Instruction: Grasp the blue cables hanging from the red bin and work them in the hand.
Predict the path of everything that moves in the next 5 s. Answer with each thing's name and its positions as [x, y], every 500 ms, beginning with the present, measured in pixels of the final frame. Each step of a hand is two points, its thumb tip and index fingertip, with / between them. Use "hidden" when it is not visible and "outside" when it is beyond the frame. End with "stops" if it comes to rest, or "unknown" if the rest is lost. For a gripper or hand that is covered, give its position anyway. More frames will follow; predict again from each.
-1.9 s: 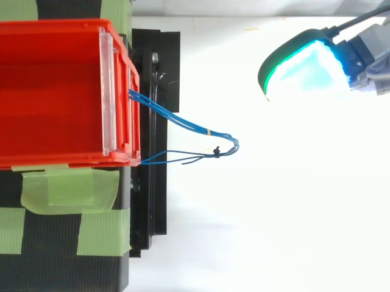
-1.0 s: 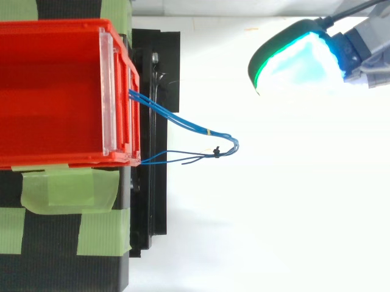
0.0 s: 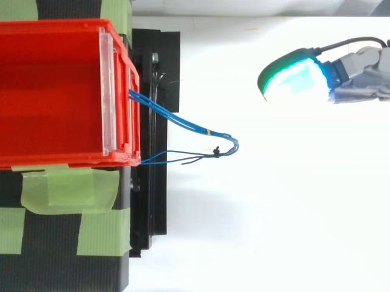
five-fingered robot hand: [389, 167]/[267, 98] [364, 203]/[216, 156] [383, 211]/[205, 154] [389, 135]/[213, 92] [389, 93]/[226, 33] [388, 105]/[231, 46] [379, 146]/[229, 95] [349, 169]/[220, 125] [335, 169]/[214, 127] [312, 163]/[201, 127] [288, 152]/[186, 123]

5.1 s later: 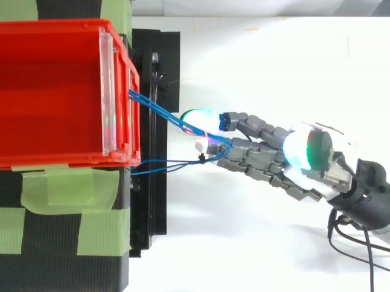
blue cable bundle: [188, 133] [188, 139] [189, 147] [202, 155] [207, 148] [212, 142] [216, 138] stops
five-fingered robot hand: [283, 148]/[183, 120] [255, 148]/[160, 123] [250, 153]/[156, 130] [263, 155]/[166, 133] [257, 161]/[169, 146] [252, 166]/[172, 159] [246, 175]/[176, 168] [244, 182]/[178, 172] stops

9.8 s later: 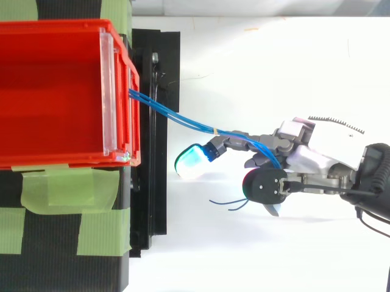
blue cable bundle: [216, 139] [218, 139] [222, 139] [226, 139] [229, 135] [229, 129] [233, 115] [237, 101] [242, 91] [246, 83] [251, 76]
five-fingered robot hand: [243, 186]/[179, 173] [243, 186]/[181, 173] [250, 191]/[190, 173] [255, 195]/[198, 172] [251, 190]/[199, 163] [234, 182]/[191, 148] [226, 150]/[189, 130] [218, 118]/[187, 111] [208, 96]/[183, 101] [198, 80]/[179, 96] [187, 64]/[174, 91]

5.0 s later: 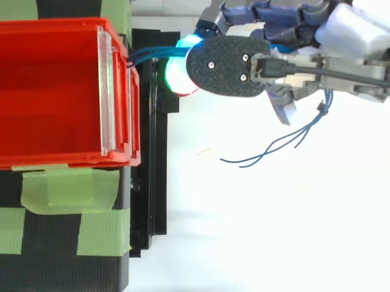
blue cable bundle: [251, 76] [255, 59] [253, 51] [252, 53] [253, 54] [253, 56] [250, 67] [246, 77] [244, 82] [242, 87] [234, 78]
five-fingered robot hand: [187, 64]/[174, 91] [201, 31]/[193, 58] [203, 15]/[203, 48] [196, 20]/[205, 51] [190, 22]/[200, 51] [188, 22]/[192, 49] [190, 47]/[187, 62] [189, 73]/[187, 78] [183, 89]/[188, 87] [177, 105]/[190, 96] [171, 83]/[175, 86]

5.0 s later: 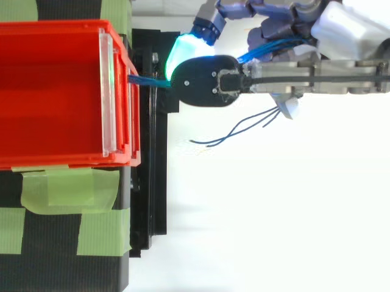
blue cable bundle: [234, 78] [233, 78] [234, 84] [236, 91] [239, 101] [247, 116] [247, 114] [245, 108] [240, 106] stops
five-fingered robot hand: [171, 83]/[175, 86] [169, 81]/[174, 82] [169, 94]/[172, 90] [169, 108]/[170, 98] [178, 125]/[179, 112] [202, 148]/[205, 135] [205, 142]/[204, 133] [201, 128]/[197, 124] [188, 126]/[181, 118] [186, 122]/[179, 116] [187, 121]/[179, 118]

